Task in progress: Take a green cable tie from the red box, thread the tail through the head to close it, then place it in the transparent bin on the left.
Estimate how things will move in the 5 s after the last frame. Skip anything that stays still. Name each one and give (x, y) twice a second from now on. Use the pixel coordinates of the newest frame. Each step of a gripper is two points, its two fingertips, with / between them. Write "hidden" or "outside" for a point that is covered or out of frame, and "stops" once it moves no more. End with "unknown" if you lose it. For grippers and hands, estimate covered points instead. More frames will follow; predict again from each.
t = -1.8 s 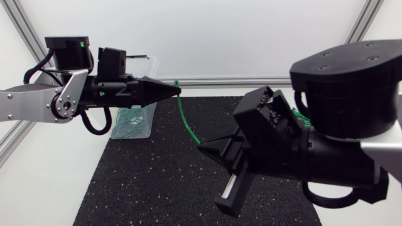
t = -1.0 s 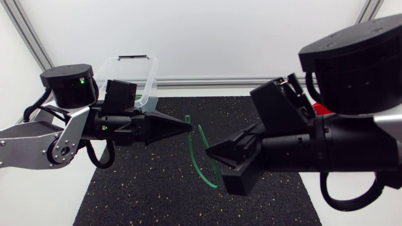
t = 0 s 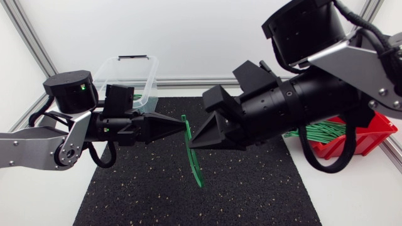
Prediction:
robot's left gripper: (189, 128)/(189, 128) (189, 128)/(189, 128) (190, 128)/(190, 128) (191, 125)/(191, 125) (193, 126)/(193, 126) (194, 127)/(194, 127) (194, 126)/(194, 126) (196, 127)/(196, 127) (197, 125)/(197, 125) stops
robot's right gripper: (186, 147)/(186, 147) (175, 150)/(175, 150) (179, 143)/(179, 143) (179, 132)/(179, 132) (179, 131)/(179, 131) (182, 126)/(182, 126) (183, 127)/(183, 127) (183, 128)/(183, 128) (184, 131)/(184, 131) (185, 127)/(185, 127) (185, 128)/(185, 128)

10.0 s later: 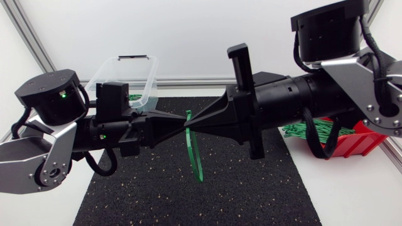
green cable tie: (193, 146) (192, 145) (193, 146) (193, 146) (193, 146) (193, 145) (193, 146) (194, 146) (195, 147) (195, 154) (194, 161)
robot's left gripper: (196, 124)/(196, 124) (193, 124)/(193, 124) (195, 125)/(195, 125) (195, 124)/(195, 124) (195, 124)/(195, 124) (194, 122)/(194, 122) (195, 123)/(195, 123) (198, 129)/(198, 129) (196, 127)/(196, 127) (196, 134)/(196, 134) (197, 142)/(197, 142)
robot's right gripper: (182, 126)/(182, 126) (181, 127)/(181, 127) (181, 128)/(181, 128) (180, 128)/(180, 128) (181, 126)/(181, 126) (180, 127)/(180, 127) (180, 127)/(180, 127) (186, 120)/(186, 120) (185, 110)/(190, 125) (193, 103)/(198, 118) (184, 119)/(187, 126)

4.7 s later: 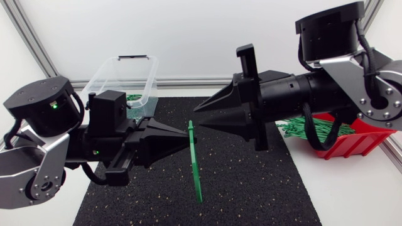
green cable tie: (195, 161) (194, 161) (193, 163) (192, 162) (189, 151) (172, 127) (148, 99) (124, 71) (127, 83) (132, 108) (131, 117)
robot's left gripper: (197, 142)/(197, 142) (196, 141)/(196, 141) (196, 142)/(196, 142) (193, 146)/(193, 146) (191, 146)/(191, 146) (181, 124)/(181, 124) (131, 66)/(131, 66) (114, 57)/(114, 57) (99, 56)/(121, 65) (83, 51)/(111, 61) (69, 62)/(100, 75)
robot's right gripper: (191, 110)/(196, 123) (183, 120)/(186, 126) (184, 123)/(184, 123) (179, 122)/(179, 122) (183, 118)/(187, 125) (203, 98)/(222, 115) (223, 93)/(250, 100) (244, 77)/(275, 77) (270, 71)/(301, 69) (290, 64)/(324, 62) (302, 62)/(337, 61)

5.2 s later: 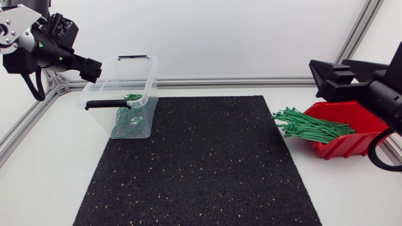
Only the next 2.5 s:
robot's left gripper: (66, 62)/(98, 74) (40, 42)/(79, 50) (31, 67)/(72, 73) (20, 100)/(64, 103) (29, 125)/(70, 126) (46, 141)/(81, 142)
robot's right gripper: (306, 62)/(342, 61) (329, 52)/(368, 52) (329, 89)/(368, 88) (316, 130)/(352, 129) (314, 136)/(349, 135) (314, 136)/(349, 135)

